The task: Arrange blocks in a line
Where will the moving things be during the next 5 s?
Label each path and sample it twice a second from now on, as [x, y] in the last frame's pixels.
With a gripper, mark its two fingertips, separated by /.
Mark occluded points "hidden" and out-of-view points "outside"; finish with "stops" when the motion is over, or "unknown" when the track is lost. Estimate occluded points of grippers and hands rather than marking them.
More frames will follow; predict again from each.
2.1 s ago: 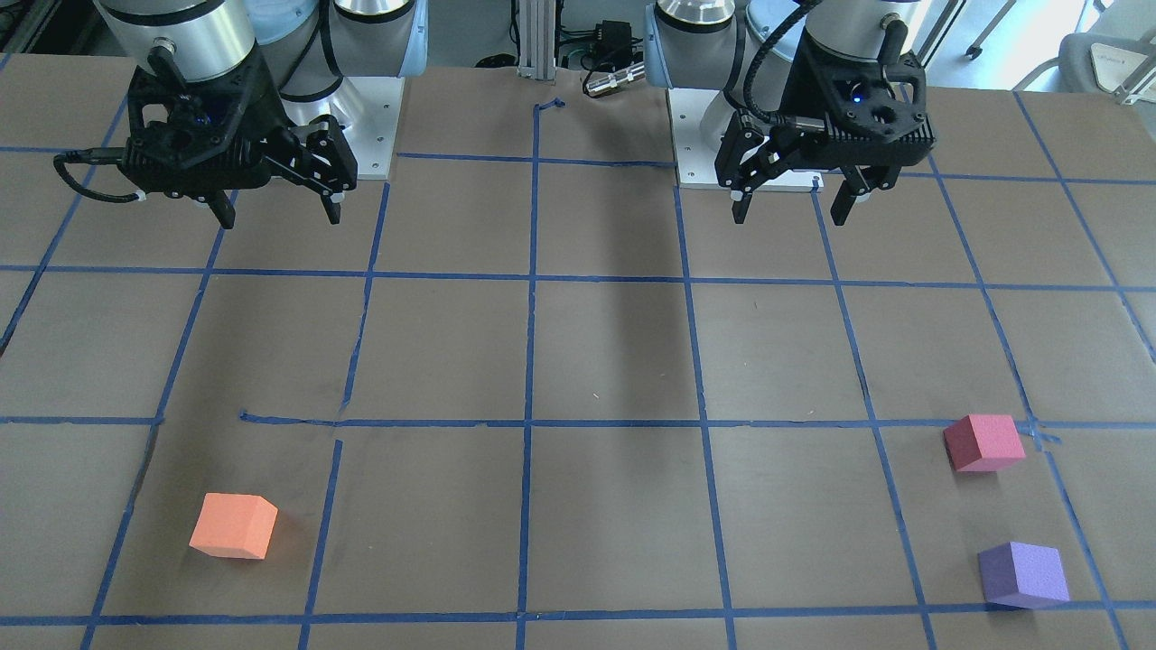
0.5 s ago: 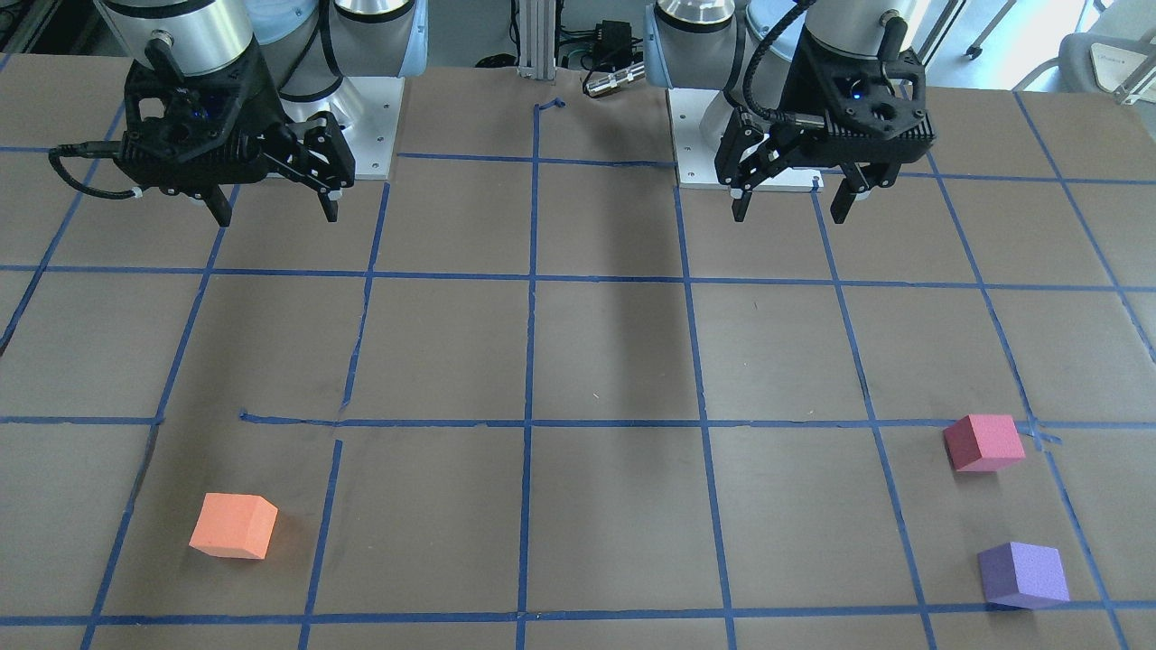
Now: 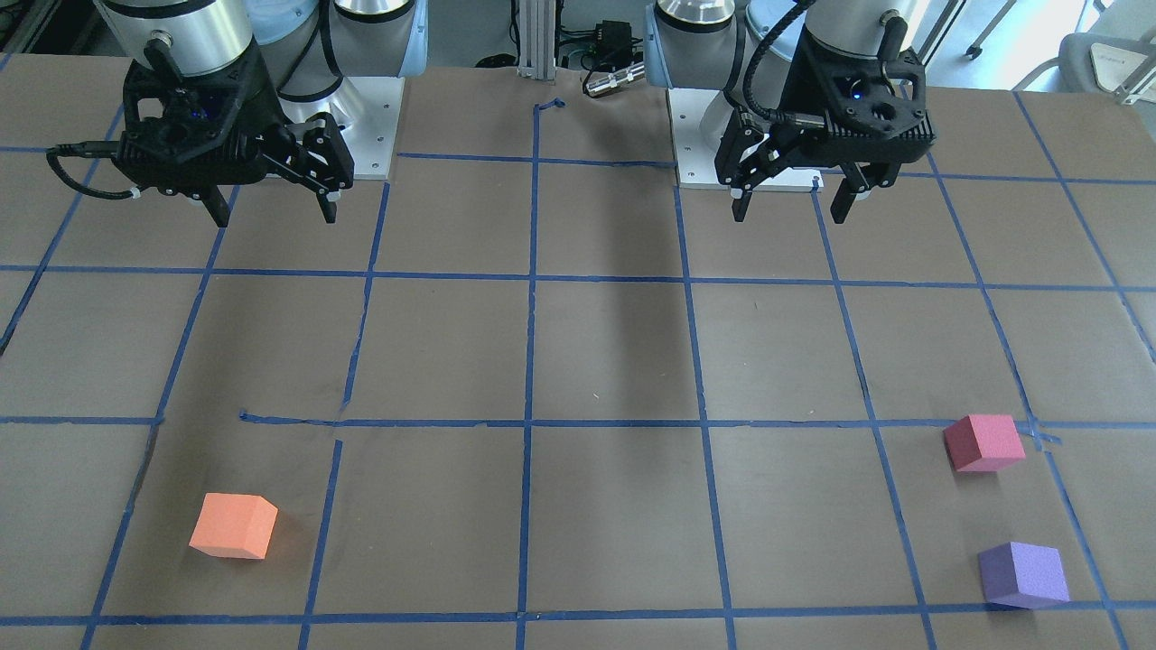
orange block: [233, 525] [233, 525] [233, 525] [233, 525] [233, 525] [233, 525] [233, 525] [233, 525] [246, 527] [287, 533] [378, 531]
robot's right gripper: [335, 213]/[240, 216] [310, 223]/[211, 220] [306, 272]/[207, 274] [235, 347]/[139, 343] [232, 445]/[151, 429] [262, 505]/[188, 494] [274, 513]/[201, 505] [283, 514]/[212, 507] [280, 512]/[232, 507] [327, 517]/[280, 512] [459, 505]/[412, 502]

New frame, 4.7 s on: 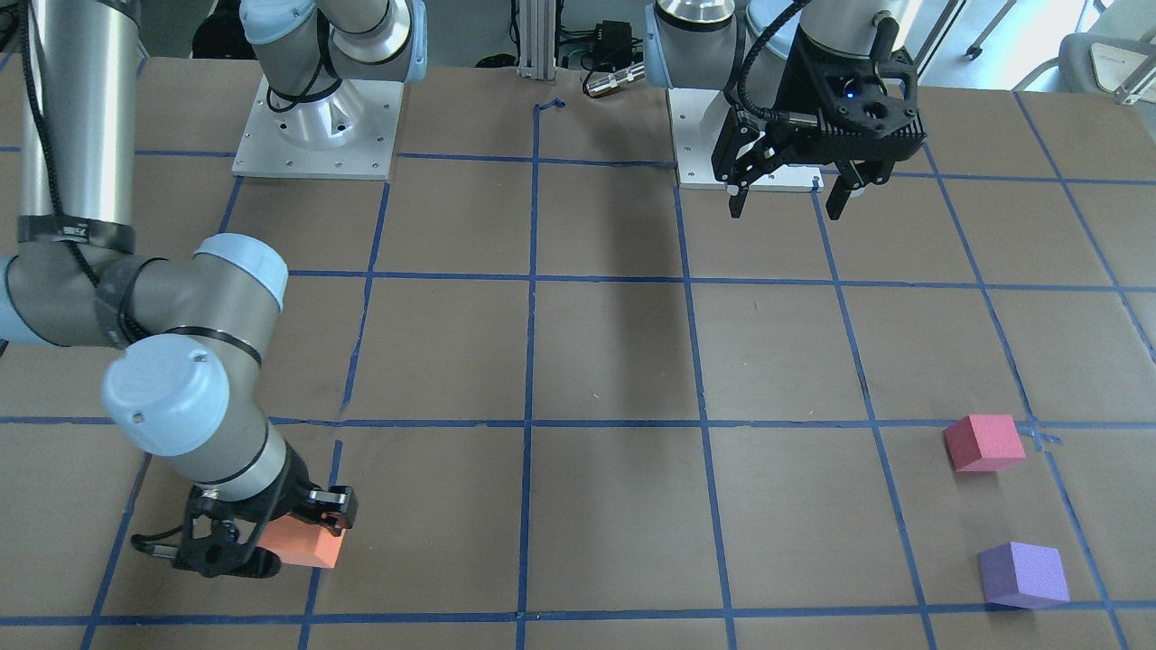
orange block: [302, 534] [418, 530] [526, 525] [536, 526] [546, 527] stops
robot's right gripper: [375, 515]/[327, 510] [497, 505]/[449, 503] [562, 515]/[516, 517] [575, 512]/[530, 514] [579, 512]/[532, 513] [589, 509]/[520, 507] [528, 458]/[448, 449] [330, 383]/[241, 373] [298, 359]/[210, 347] [270, 348]/[176, 333] [317, 311]/[224, 304]

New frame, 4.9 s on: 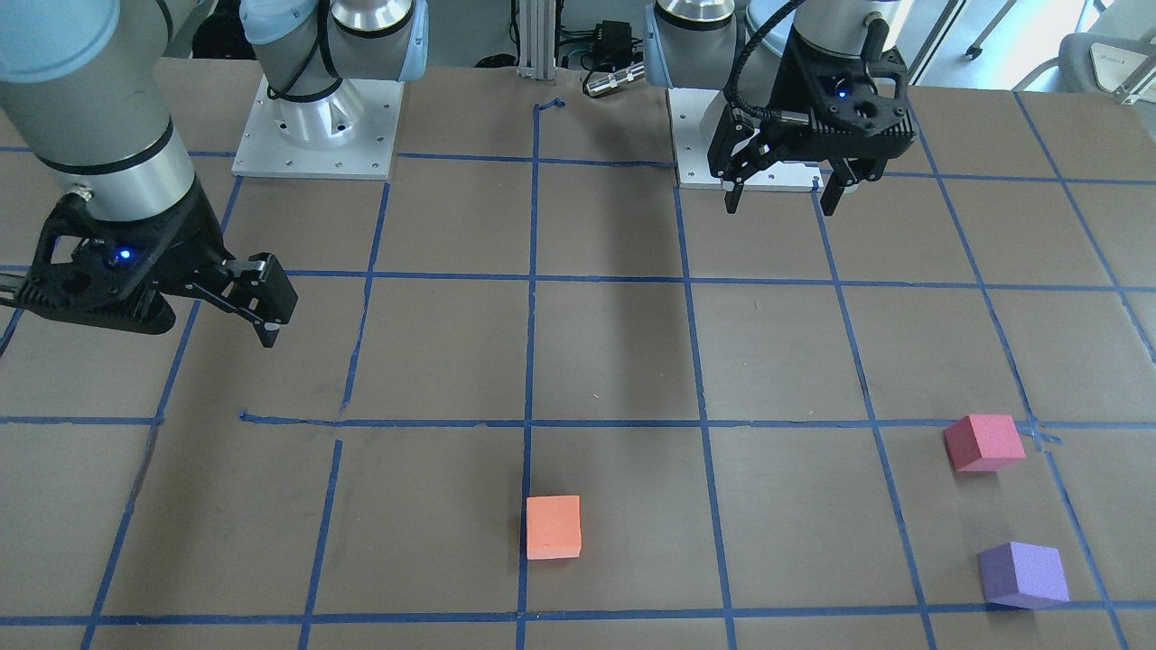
robot's right gripper: [311, 316]/[217, 307] [335, 283]/[244, 278] stops

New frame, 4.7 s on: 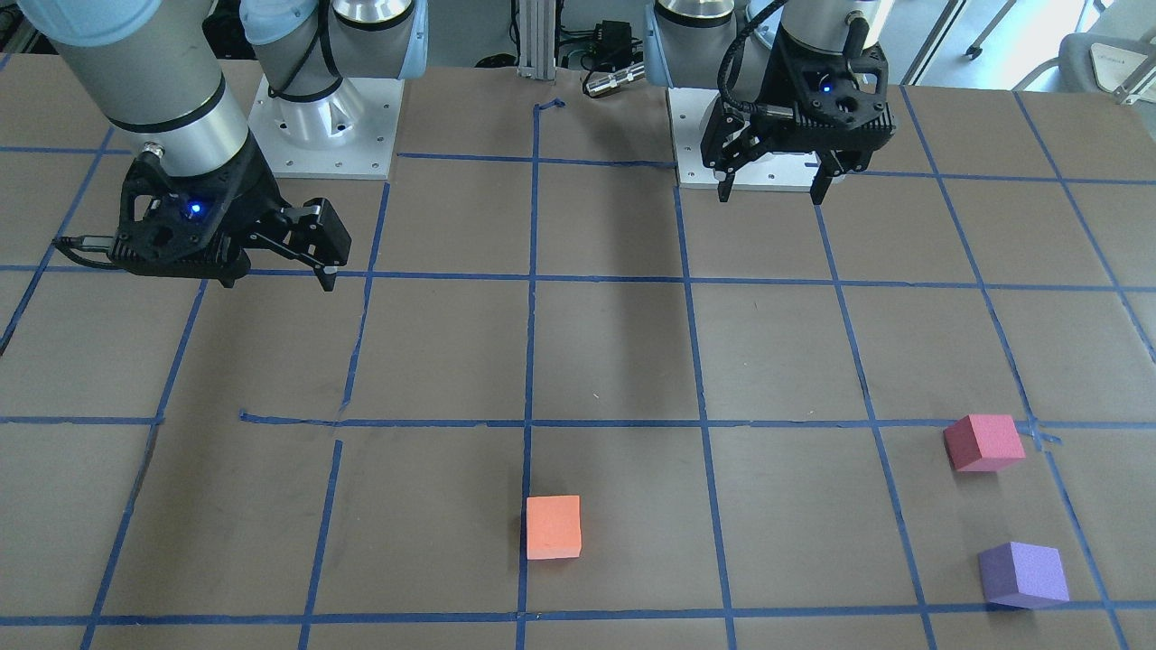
orange block: [553, 527] [553, 527] [553, 527] [553, 527] [553, 527] [553, 527] [553, 527] [553, 527] [555, 527] [623, 535] [695, 540]
robot's left gripper: [810, 200]/[727, 198] [811, 200]/[728, 198] [812, 200]/[728, 198] [817, 211]/[733, 209] [797, 284]/[710, 277] [689, 406]/[607, 396] [610, 479]/[533, 470] [594, 501]/[523, 493] [589, 515]/[521, 511] [586, 521]/[543, 519] [738, 531]/[694, 531]

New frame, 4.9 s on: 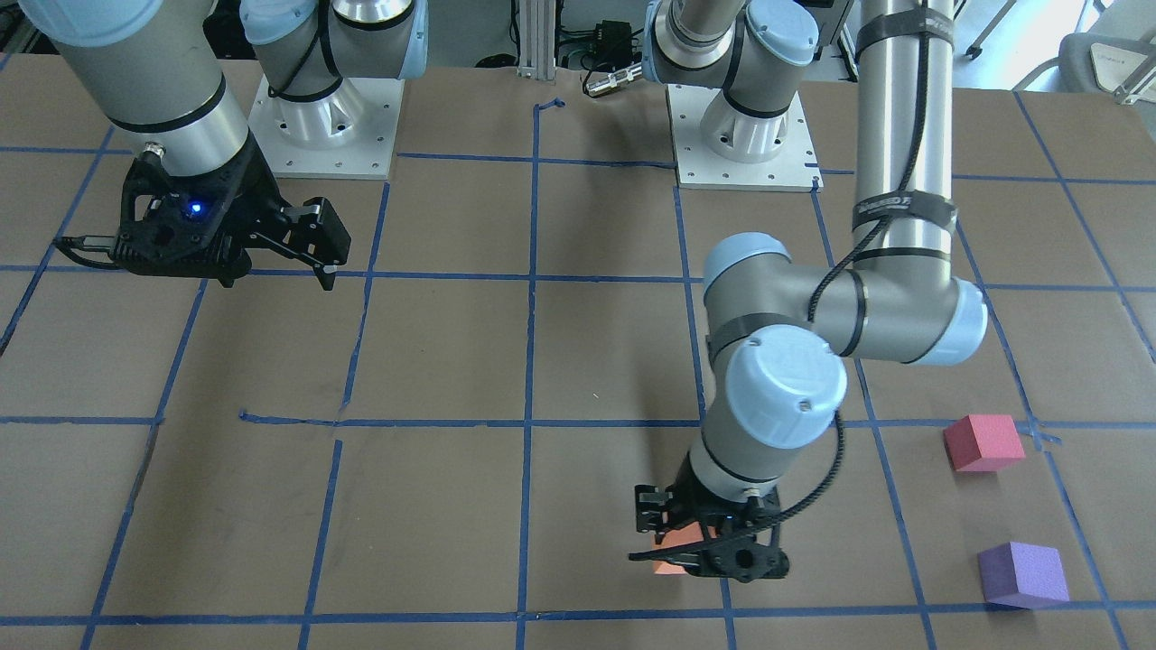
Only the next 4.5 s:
orange block: [683, 542] [798, 527] [913, 512] [1029, 497] [1025, 505] [1018, 513] [1013, 512] stops
robot's left gripper: [715, 531]/[672, 530] [908, 514]/[864, 513] [1023, 493]/[981, 491] [1042, 501]/[1002, 498] [1038, 507]/[999, 504] [1028, 512]/[985, 508] [1053, 492]/[985, 486] [1021, 449]/[942, 434] [893, 391]/[805, 363] [869, 284]/[780, 254]
robot's right gripper: [336, 277]/[247, 273] [336, 276]/[248, 272] [329, 277]/[240, 272] [317, 278]/[227, 270] [319, 277]/[229, 270] [328, 264]/[238, 259] [325, 222]/[232, 219] [344, 214]/[253, 217] stops

